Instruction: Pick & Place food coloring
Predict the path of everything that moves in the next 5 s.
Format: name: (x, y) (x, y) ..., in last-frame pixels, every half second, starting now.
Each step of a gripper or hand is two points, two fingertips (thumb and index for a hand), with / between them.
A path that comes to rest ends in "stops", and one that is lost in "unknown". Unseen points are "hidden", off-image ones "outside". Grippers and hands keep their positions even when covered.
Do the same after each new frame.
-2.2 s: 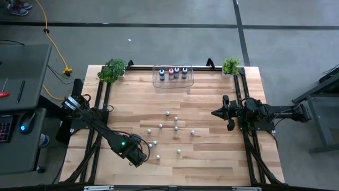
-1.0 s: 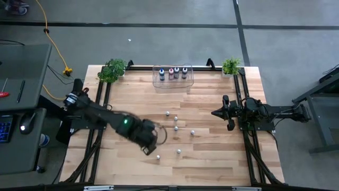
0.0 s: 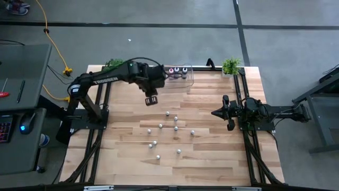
robot's left gripper: (155, 90)/(155, 92) (161, 83)/(161, 85) (162, 78)/(162, 80) (162, 80)/(162, 81) (162, 80)/(163, 81) (161, 81)/(162, 82) (160, 79)/(161, 81) (159, 79)/(161, 80) (168, 68)/(169, 71) (168, 89)/(169, 92) (164, 102)/(164, 108)

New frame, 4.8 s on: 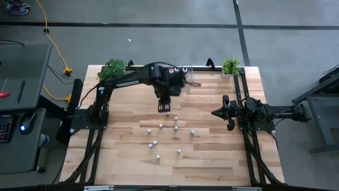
robot's left gripper: (167, 100)/(167, 104) (155, 108)/(155, 116) (143, 121)/(142, 129) (147, 124)/(145, 132) (151, 126)/(148, 134) (151, 127)/(149, 134) (151, 128)/(149, 133) (151, 128)/(149, 133) (151, 128)/(150, 133) (150, 130)/(150, 132) (152, 130)/(152, 131)

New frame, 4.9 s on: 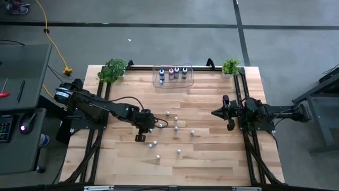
small white-capped food coloring bottle: (150, 130) (154, 128) (159, 121) (165, 103) hidden hidden hidden hidden hidden hidden hidden
human hand: outside outside outside outside outside outside (179, 190)/(183, 189) (176, 190)/(180, 189) (174, 190)/(177, 188) stops
robot's left gripper: (151, 130)/(151, 131) (155, 127)/(155, 129) (158, 122)/(157, 123) (168, 97)/(168, 98) (173, 80)/(174, 82) (172, 78)/(173, 79) (168, 77)/(169, 78) (167, 80)/(168, 81) stops

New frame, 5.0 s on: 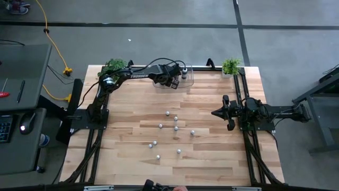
robot's left gripper: (164, 80)/(167, 81) (167, 76)/(170, 78) (168, 69)/(171, 71) (156, 77)/(158, 80) (146, 96)/(148, 100) (144, 113)/(144, 117) (145, 130)/(143, 134) (147, 137)/(145, 141) (150, 140)/(147, 145) (151, 141)/(147, 148) (152, 140)/(150, 148)

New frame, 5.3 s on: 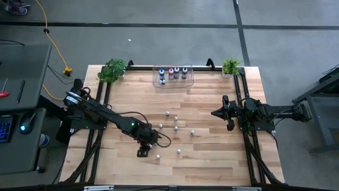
small white-capped food coloring bottle: (150, 146) (150, 146) (150, 146) (150, 146) (150, 146) (150, 146) hidden hidden (147, 140) (149, 126) (158, 105)
robot's left gripper: (152, 142)/(150, 150) (152, 141)/(151, 148) (151, 144)/(151, 148) (151, 144)/(151, 148) (151, 144)/(151, 147) (151, 143)/(151, 147) (151, 144)/(151, 147) (151, 145)/(151, 146) (147, 140)/(147, 142) (149, 126)/(150, 127) (160, 98)/(161, 99)

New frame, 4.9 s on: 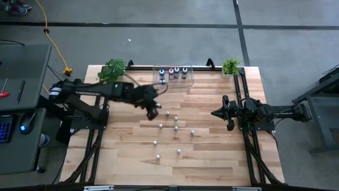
robot's left gripper: (158, 104)/(159, 105) (166, 82)/(167, 83) (167, 78)/(168, 79) stops

